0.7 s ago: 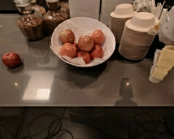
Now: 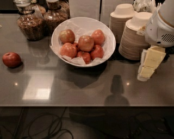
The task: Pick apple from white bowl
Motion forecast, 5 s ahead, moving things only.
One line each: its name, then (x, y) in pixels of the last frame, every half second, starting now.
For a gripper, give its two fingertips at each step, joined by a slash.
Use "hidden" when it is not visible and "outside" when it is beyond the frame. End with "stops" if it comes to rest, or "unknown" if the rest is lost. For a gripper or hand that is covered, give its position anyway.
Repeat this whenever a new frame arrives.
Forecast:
robot gripper: (142, 79)/(138, 33) (132, 75)/(127, 31) (121, 72)/(115, 29) (113, 66)/(106, 25) (105, 57)/(96, 20) (97, 52)/(86, 18) (94, 53)/(84, 19) (93, 54)/(83, 21) (93, 55)/(83, 23) (92, 56)/(82, 25) (89, 54)/(82, 29)

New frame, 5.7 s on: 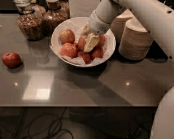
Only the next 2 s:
red apple: (86, 43) (86, 43) (86, 43) (86, 39) (83, 31)
robot gripper: (86, 51)/(82, 35) (86, 51)/(82, 35) (86, 51)/(81, 35) (86, 48)/(81, 30) (84, 40)/(79, 20)

